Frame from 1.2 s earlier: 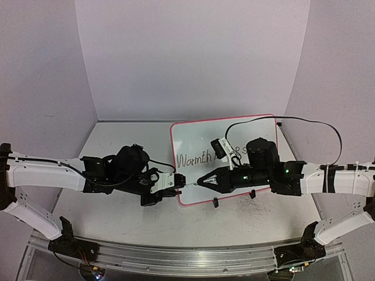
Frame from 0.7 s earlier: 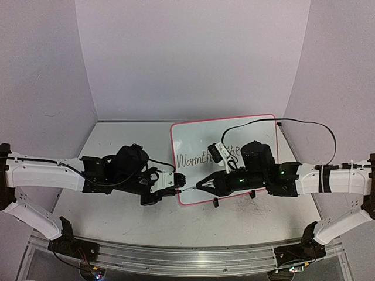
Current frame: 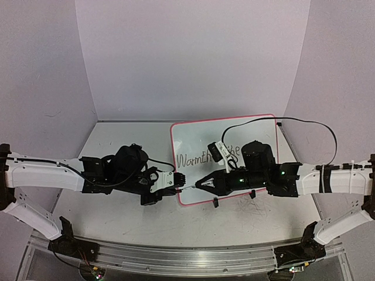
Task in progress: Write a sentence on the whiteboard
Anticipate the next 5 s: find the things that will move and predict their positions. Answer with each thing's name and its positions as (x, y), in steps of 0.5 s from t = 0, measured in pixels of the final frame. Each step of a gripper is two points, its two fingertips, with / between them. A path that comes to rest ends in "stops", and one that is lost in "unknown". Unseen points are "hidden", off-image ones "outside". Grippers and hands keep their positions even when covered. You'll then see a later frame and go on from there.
white marker pen: (196, 186) (196, 187) (188, 188) (179, 188) (172, 194) (171, 196) (170, 194) (156, 201) (155, 206) stops
brown marker cap: (177, 191) (177, 191) (173, 191) (168, 191) (160, 197) (159, 197) (159, 194) (145, 198) stops
left gripper: (178, 193)/(178, 190) (178, 193)/(178, 190) (174, 193)/(174, 190) (169, 194)/(169, 190) (162, 199)/(162, 195) (161, 199)/(161, 195) (158, 182)/(158, 179) (134, 132)/(133, 130) (138, 115)/(137, 112) (144, 88)/(142, 85) (133, 70)/(130, 68)
right gripper: (196, 187)/(196, 183) (195, 188)/(195, 184) (186, 189)/(186, 185) (176, 190)/(176, 186) (167, 196)/(167, 192) (166, 197)/(167, 193) (163, 196)/(164, 192) (150, 199)/(154, 195) (175, 158)/(194, 152) (238, 113)/(249, 97) (282, 93)/(284, 73)

